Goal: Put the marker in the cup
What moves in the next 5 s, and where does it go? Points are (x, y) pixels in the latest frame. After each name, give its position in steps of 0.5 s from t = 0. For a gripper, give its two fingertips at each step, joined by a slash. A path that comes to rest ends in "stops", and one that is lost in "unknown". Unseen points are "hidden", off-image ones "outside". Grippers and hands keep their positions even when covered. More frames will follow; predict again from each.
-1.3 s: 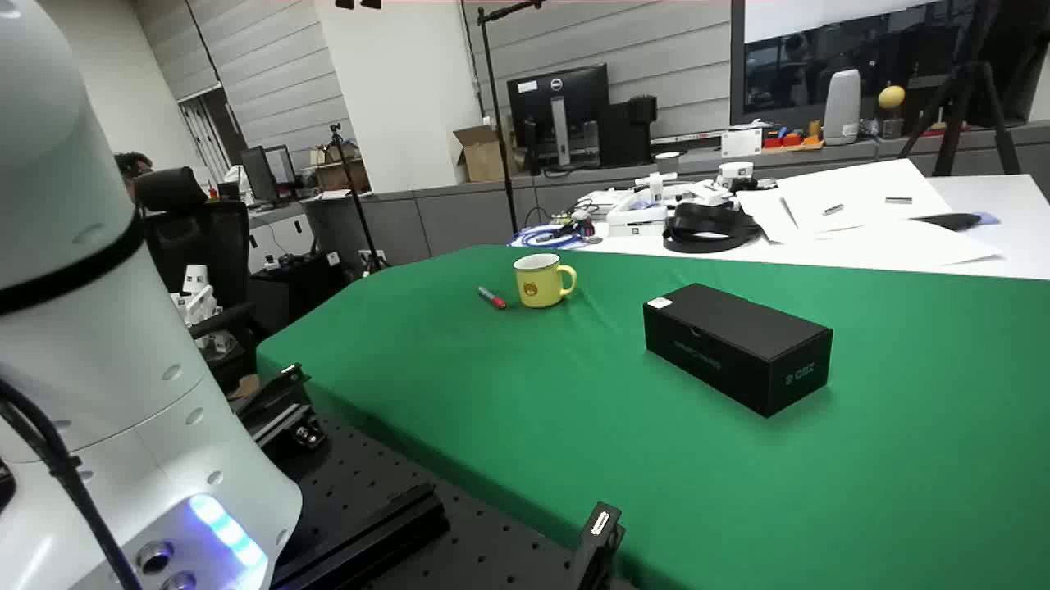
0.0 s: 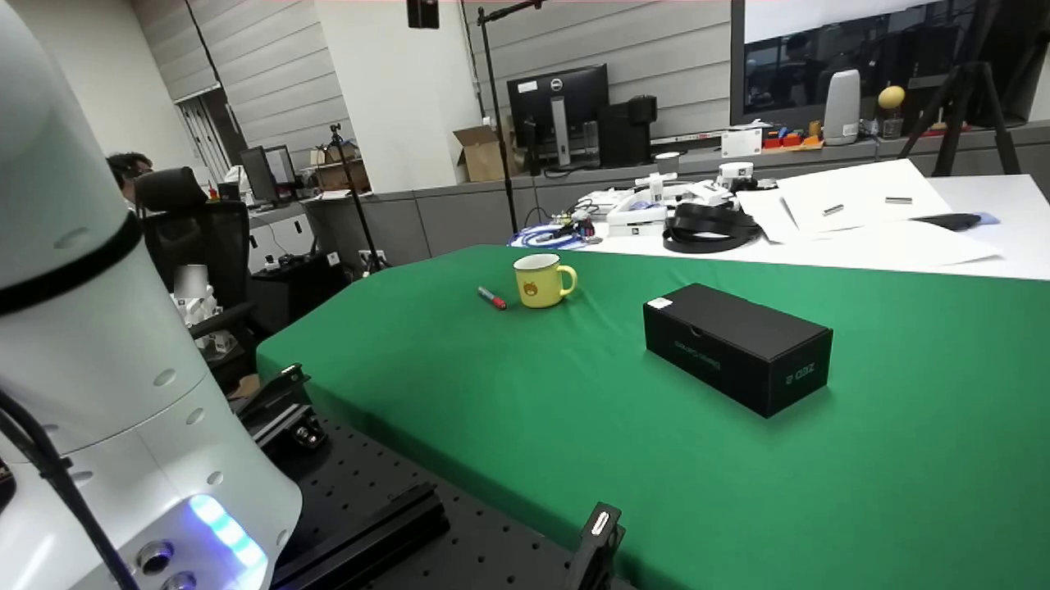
gripper: (432, 29)/(420, 29) (488, 80)/(491, 75) (486, 127)/(505, 119) (448, 149)/(471, 140) (450, 147)/(474, 138) (458, 176)/(488, 165) (470, 227)/(499, 216) (473, 257)/(504, 247) (462, 283)/(494, 272) (456, 292)/(487, 282) (465, 293)/(497, 281)

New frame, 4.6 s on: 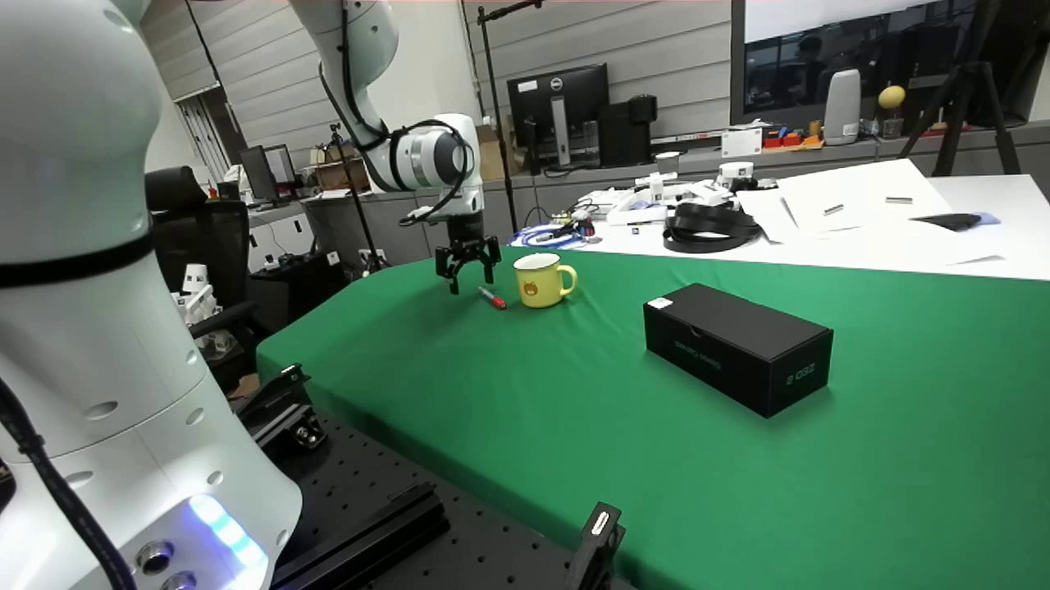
red-capped marker: (492, 298) (492, 298) (492, 298) (498, 284) (496, 245) (503, 241) (509, 236) (515, 235) (521, 243) stops
gripper: (457, 293)/(489, 283) (468, 293)/(497, 282) (481, 297)/(494, 292) (489, 287)/(496, 284) (480, 238)/(487, 235) (481, 200)/(489, 198) (491, 212)/(499, 211) (504, 225)/(513, 224) (510, 235)/(518, 233) stops

